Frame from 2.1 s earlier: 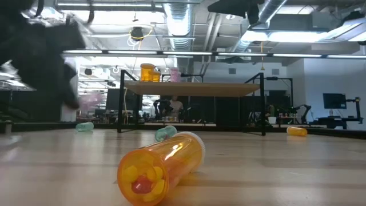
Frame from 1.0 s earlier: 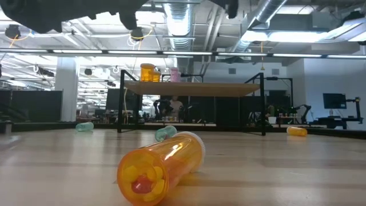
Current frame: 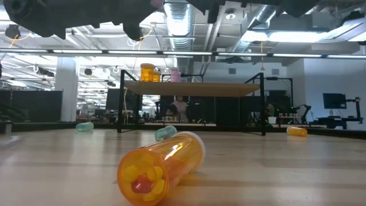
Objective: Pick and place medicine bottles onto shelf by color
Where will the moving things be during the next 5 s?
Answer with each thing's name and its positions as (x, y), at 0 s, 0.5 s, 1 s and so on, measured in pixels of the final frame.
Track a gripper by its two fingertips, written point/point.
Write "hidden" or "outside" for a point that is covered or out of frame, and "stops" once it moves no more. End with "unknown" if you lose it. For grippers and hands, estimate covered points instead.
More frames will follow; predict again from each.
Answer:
pink medicine bottle: (157, 1) (157, 1) (157, 2) (157, 2) (157, 2) (157, 2) (157, 2) (157, 3) (161, 13) (169, 34) (174, 55)
robot's left gripper: (164, 0)/outside (164, 0)/outside (164, 2)/outside (164, 1)/outside (164, 1)/outside (164, 1)/outside (164, 1)/outside (164, 3)/outside (163, 32)/(162, 23) (142, 44)/(144, 38) (143, 36)/(145, 27)
robot's right gripper: outside outside outside outside outside outside outside outside outside (163, 26)/(168, 32) (169, 51)/(174, 55)

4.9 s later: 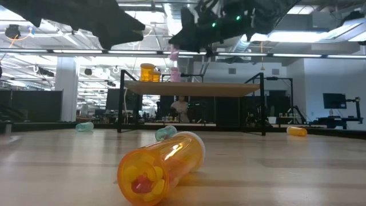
pink medicine bottle: (175, 51) (171, 69) (172, 72) stops
robot's left gripper: (143, 38)/(145, 29) (143, 37)/(144, 28) (143, 37)/(144, 28) (143, 37)/(144, 28) (143, 37)/(144, 28) (143, 38)/(144, 29) (138, 53)/(139, 45) (112, 79)/(116, 80) (100, 96)/(106, 97) (80, 103)/(91, 105) (80, 114)/(92, 115)
robot's right gripper: (169, 44)/(173, 48) (162, 61)/(167, 64) (165, 67)/(170, 69) (165, 67)/(171, 70) (165, 67)/(172, 71) (173, 53)/(181, 58) (188, 46)/(193, 51) (208, 83)/(212, 87) (204, 78)/(208, 84) (203, 76)/(207, 82) (201, 73)/(205, 80)

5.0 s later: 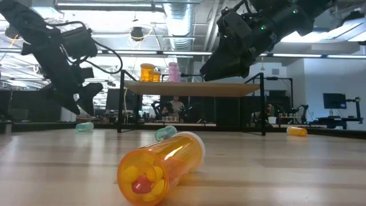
green medicine bottle: (85, 127) (85, 127) (86, 127) (89, 127) (92, 110) (102, 68) (110, 26) (117, 9) (128, 8) (136, 8) (142, 8)
robot's left gripper: (80, 114)/(92, 115) (79, 121)/(91, 122) (79, 132)/(91, 133) (83, 132)/(89, 133) (82, 118)/(87, 119) (100, 77)/(103, 76) (112, 32)/(112, 27) (118, 15)/(116, 10) (131, 13)/(129, 7) (149, 14)/(146, 7) (155, 13)/(152, 6)
robot's right gripper: (201, 73)/(205, 80) (199, 70)/(204, 78) (199, 70)/(204, 78) (199, 70)/(204, 78) (199, 70)/(204, 78) (198, 69)/(203, 76) (188, 45)/(192, 55) outside/(184, 14) outside/(181, 5) outside/(174, 9) outside/(163, 12)

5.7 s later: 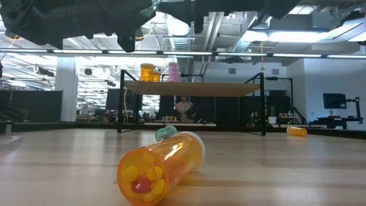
green medicine bottle: (151, 7) (151, 8) (152, 9) (155, 12) (163, 19) (170, 25) (184, 44) (195, 62) (200, 70) (203, 73) (201, 74)
robot's left gripper: (155, 12)/(152, 5) (155, 12)/(152, 6) (155, 14)/(153, 8) (157, 21)/(153, 11) (154, 35)/(152, 21) (133, 33)/(132, 21) (131, 33)/(130, 20) stops
robot's right gripper: outside/(159, 8) outside/(158, 5) outside/(157, 3) outside/(157, 4) (157, 2)/(159, 12) (165, 15)/(169, 23) (180, 37)/(185, 42) (191, 60)/(196, 63) (196, 65)/(200, 67) stops

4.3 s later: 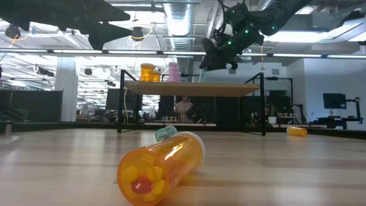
green medicine bottle: (203, 73) (202, 72) (200, 76) (198, 79) stops
robot's left gripper: (131, 32)/(130, 19) (131, 32)/(130, 19) (131, 32)/(130, 19) (131, 32)/(130, 19) (131, 32)/(130, 19) (131, 32)/(130, 19) (131, 32)/(130, 19) (119, 14)/outside (119, 17)/(117, 4) (108, 61)/(107, 61) (98, 76)/(95, 80)
robot's right gripper: (199, 67)/(204, 70) (198, 67)/(202, 69) (193, 70)/(198, 72) (194, 77)/(199, 79) (193, 77)/(198, 79) (191, 74)/(199, 78) (198, 53)/(206, 58) (203, 18)/(208, 27) (196, 19)/(202, 29) (194, 16)/(200, 27) (194, 16)/(200, 27)

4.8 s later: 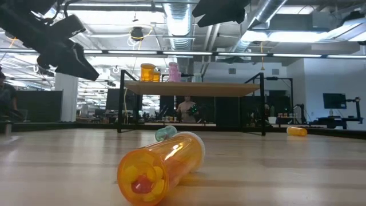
green medicine bottle: (166, 134) (166, 134) (166, 134) (166, 134) (166, 134) (166, 134) (166, 134) (166, 134) (168, 134) (179, 134) (190, 134)
robot's right gripper: (194, 16)/(200, 27) (194, 16)/(200, 27) (193, 17)/(199, 27) (175, 62)/(183, 71) (167, 92)/(181, 102) (165, 99)/(185, 113) (159, 117)/(182, 131) (159, 117)/(183, 131) (157, 93)/(182, 103) (151, 138)/(178, 142) (157, 107)/(178, 112)

